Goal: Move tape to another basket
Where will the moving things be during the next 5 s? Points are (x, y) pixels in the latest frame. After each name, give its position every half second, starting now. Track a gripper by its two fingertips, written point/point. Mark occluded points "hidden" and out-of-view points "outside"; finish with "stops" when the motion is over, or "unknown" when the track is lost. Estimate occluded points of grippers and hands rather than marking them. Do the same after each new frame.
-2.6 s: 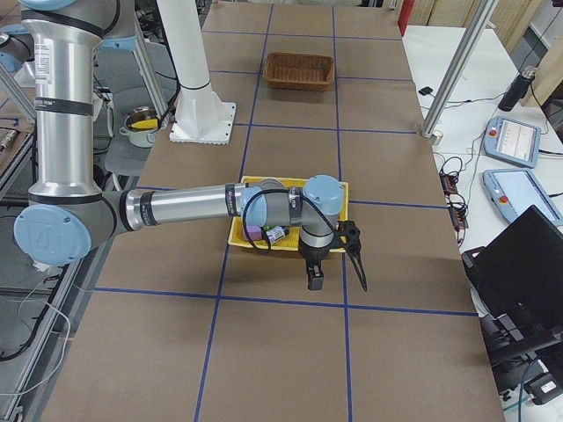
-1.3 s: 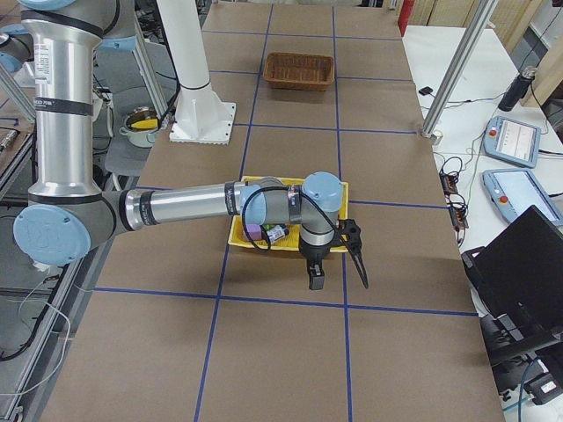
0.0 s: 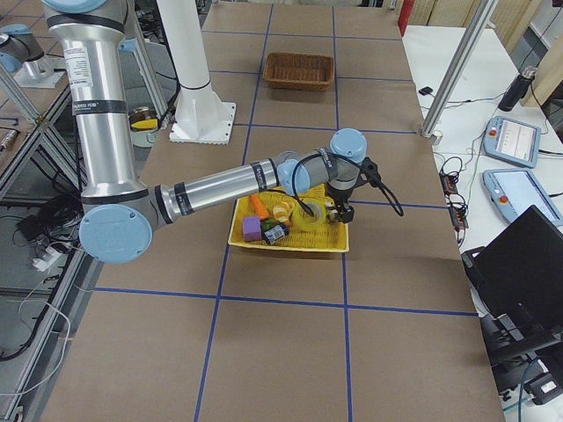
yellow tape roll: (308, 215) (308, 215) (308, 215) (308, 215) (308, 215) (313, 195) (322, 166) (330, 136) (329, 113) (324, 93) (313, 70)
robot's left gripper: outside outside outside outside outside outside outside outside outside (336, 5)/(338, 6) (333, 13)/(335, 9)
robot's right gripper: (327, 195)/(339, 219) (315, 194)/(327, 216) (313, 202)/(324, 224) (310, 208)/(320, 230) (306, 213)/(315, 233) (308, 218)/(312, 226) (317, 202)/(319, 207) (329, 157)/(331, 163) (334, 118)/(335, 124) (324, 101)/(325, 106) (310, 78)/(310, 83)

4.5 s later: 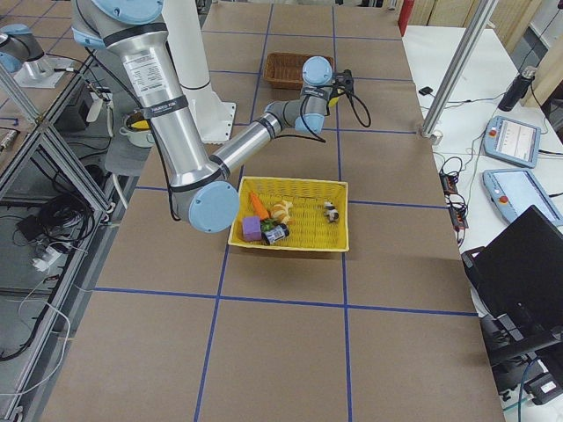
yellow tape roll: (325, 93) (313, 71) (302, 49) (294, 41) (290, 40) (288, 40) stops
robot's left gripper: (336, 4)/(338, 6) (333, 13)/(335, 9) (328, 13)/(330, 1) (318, 15)/outside (307, 23)/outside (296, 33)/(300, 9) (290, 38)/(294, 15) (288, 39)/(292, 17) (287, 39)/(291, 20) (285, 37)/(287, 27) (282, 32)/(283, 27)
robot's right gripper: (324, 101)/(325, 106) (310, 78)/(310, 84) (300, 61)/(300, 66) (292, 52)/(292, 57) (290, 51)/(290, 56) (287, 51)/(286, 57) (284, 52)/(284, 57) (282, 52)/(282, 58) (281, 52)/(281, 57) (282, 48)/(282, 57) (282, 44)/(281, 68)

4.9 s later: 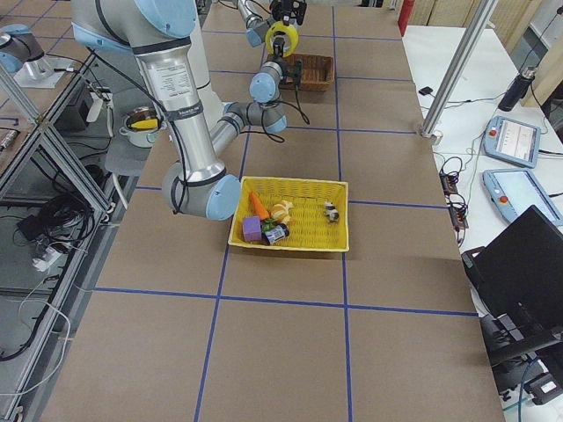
yellow tape roll: (281, 40) (295, 36) (304, 35) (311, 36) (317, 37) (321, 36) (321, 35) (316, 32) (312, 43) (307, 57) (303, 71)
robot's left gripper: (282, 33)/(283, 27) (290, 29)/(291, 24) (309, 34)/(310, 31) (314, 39)/(314, 37) (316, 38)/(317, 37) (321, 39)/(321, 38) (320, 39)/(320, 39) (314, 37)/(314, 38) (307, 48)/(306, 50) (305, 61)/(305, 63) (309, 56)/(306, 66)
robot's right gripper: (282, 43)/(281, 67) (289, 65)/(291, 89) (310, 92)/(313, 116) (322, 100)/(321, 125) (335, 111)/(336, 136) (355, 134)/(364, 157) (359, 161)/(373, 182) (345, 177)/(359, 198) (328, 192)/(339, 214) (324, 195)/(334, 218) (323, 196)/(334, 219)

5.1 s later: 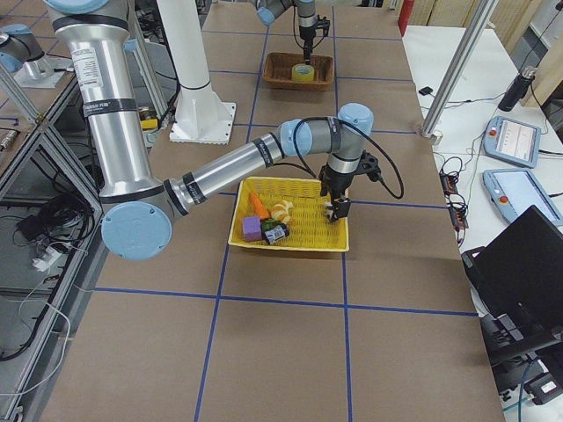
robot's left gripper: (309, 54)/(306, 65) (314, 28)/(310, 38) (315, 5)/(312, 14) outside/(314, 5) outside/(314, 4) outside/(313, 5) outside/(312, 5) outside/(313, 5) outside/(313, 5) outside/(316, 7) (321, 0)/(319, 7)
robot's right gripper: (323, 197)/(334, 219) (322, 203)/(332, 227) (320, 211)/(328, 235) (317, 212)/(324, 238) (314, 216)/(321, 243) (314, 217)/(320, 244) (315, 216)/(321, 243) (316, 215)/(322, 242) (316, 216)/(321, 244) (321, 219)/(328, 246) (324, 219)/(331, 246)

